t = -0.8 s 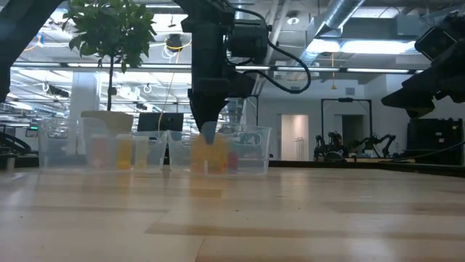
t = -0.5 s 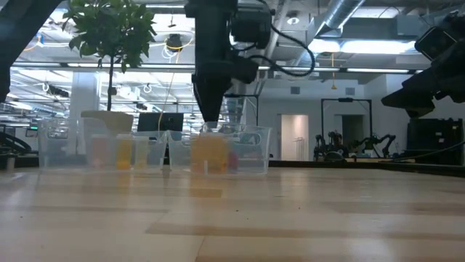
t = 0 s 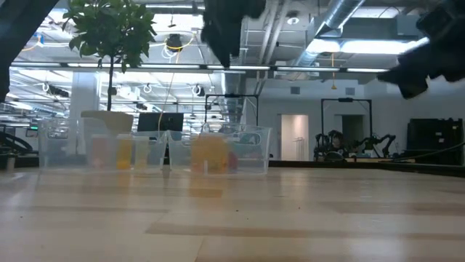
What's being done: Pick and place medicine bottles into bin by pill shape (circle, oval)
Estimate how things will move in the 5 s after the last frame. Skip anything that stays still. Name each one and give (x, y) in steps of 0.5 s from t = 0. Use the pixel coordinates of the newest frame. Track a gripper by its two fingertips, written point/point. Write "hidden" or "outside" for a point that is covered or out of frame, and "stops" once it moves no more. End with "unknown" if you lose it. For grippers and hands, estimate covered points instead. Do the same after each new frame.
left gripper: (227, 68)/(223, 65) outside outside (91, 60)/(100, 56) (90, 65)/(98, 59) (87, 82)/(95, 71) (86, 88)/(93, 76) stops
right gripper: (405, 98)/(377, 77) (412, 81)/(379, 59) (418, 63)/(381, 41) (418, 65)/(382, 41) (410, 68)/(393, 51) (403, 72)/(400, 60) (403, 79)/(399, 66) stops

